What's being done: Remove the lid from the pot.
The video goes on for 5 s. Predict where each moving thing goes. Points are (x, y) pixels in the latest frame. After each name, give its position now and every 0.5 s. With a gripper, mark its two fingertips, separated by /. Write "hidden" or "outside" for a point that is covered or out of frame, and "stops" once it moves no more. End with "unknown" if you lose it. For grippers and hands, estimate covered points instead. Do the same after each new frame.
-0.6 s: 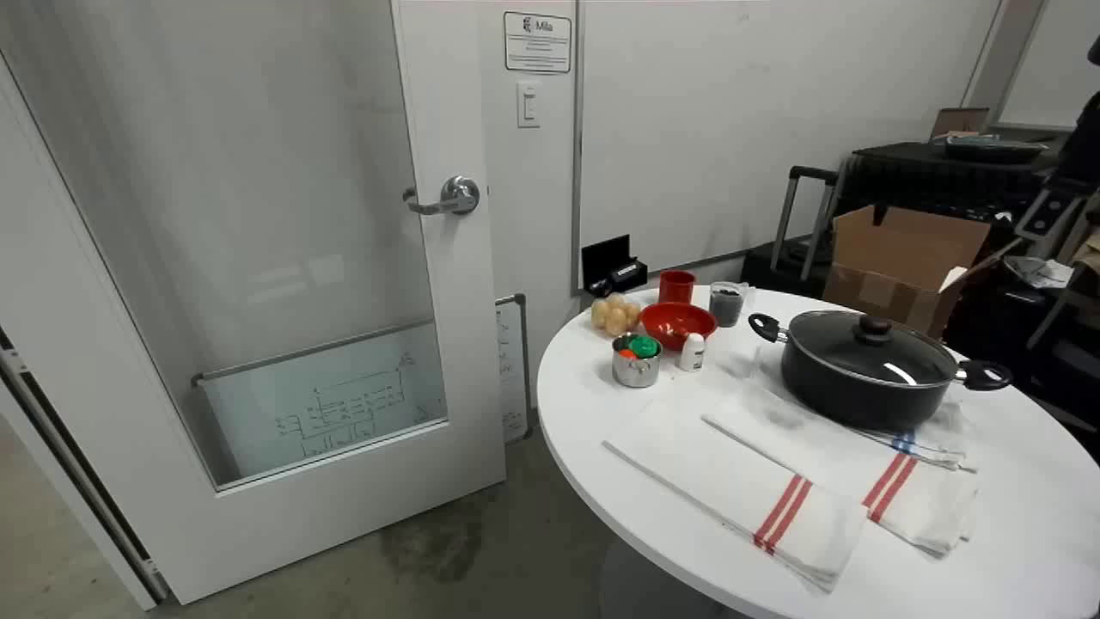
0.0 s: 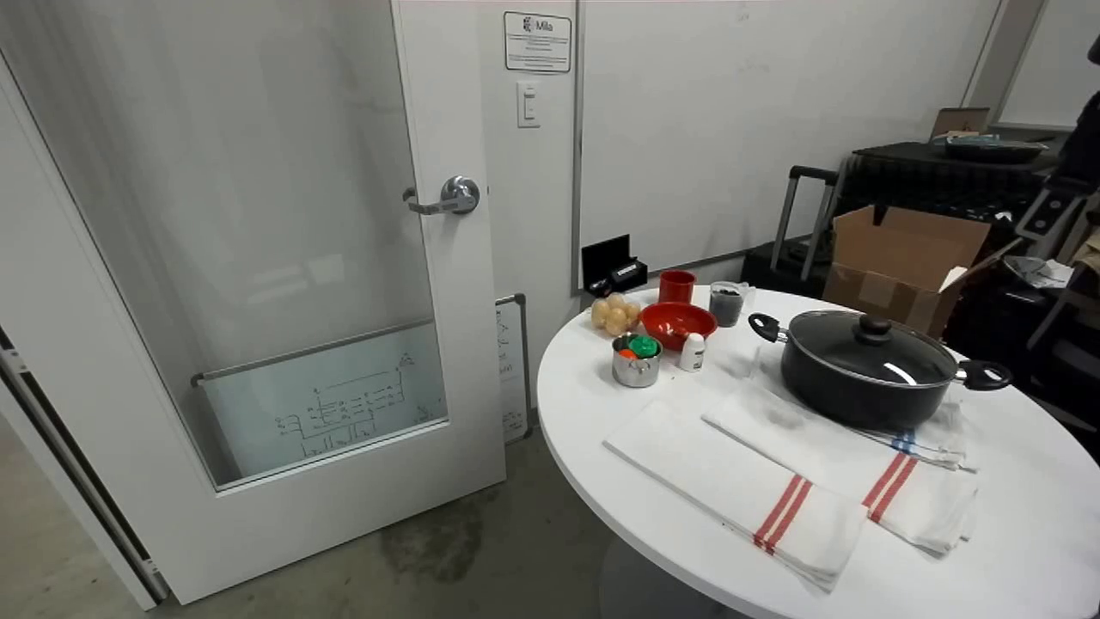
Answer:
gripper: (1046, 198)/(1025, 230) (1038, 206)/(1011, 232) (1009, 235)/(977, 253) (982, 273)/(947, 287) (944, 298)/(910, 310) (920, 310)/(885, 321) (907, 316)/(872, 327) (900, 320)/(865, 330) (889, 327)/(869, 333) (888, 328)/(869, 333) (887, 319)/(868, 324)

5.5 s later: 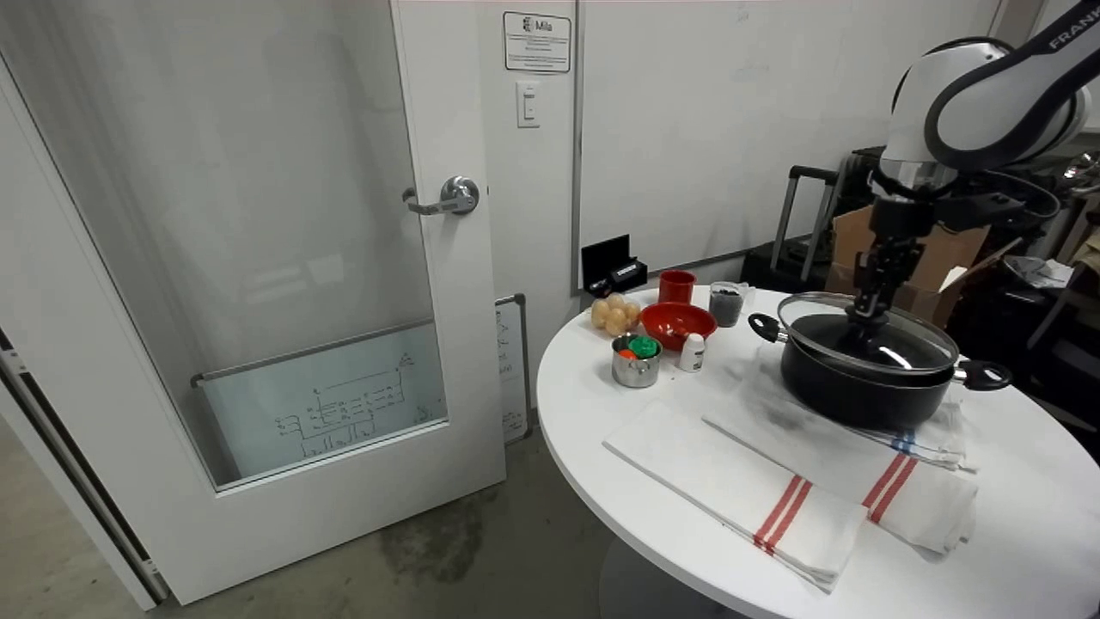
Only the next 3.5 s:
glass lid with black knob: (866, 330) (850, 354) (823, 388) (795, 427) (779, 450) (767, 456) stops
gripper: (882, 309)/(864, 315) (859, 327)/(846, 336) (828, 356)/(819, 371) (798, 398)/(791, 415) (784, 423)/(778, 440) (770, 426)/(764, 443) (776, 431)/(771, 449) (778, 429)/(773, 451)

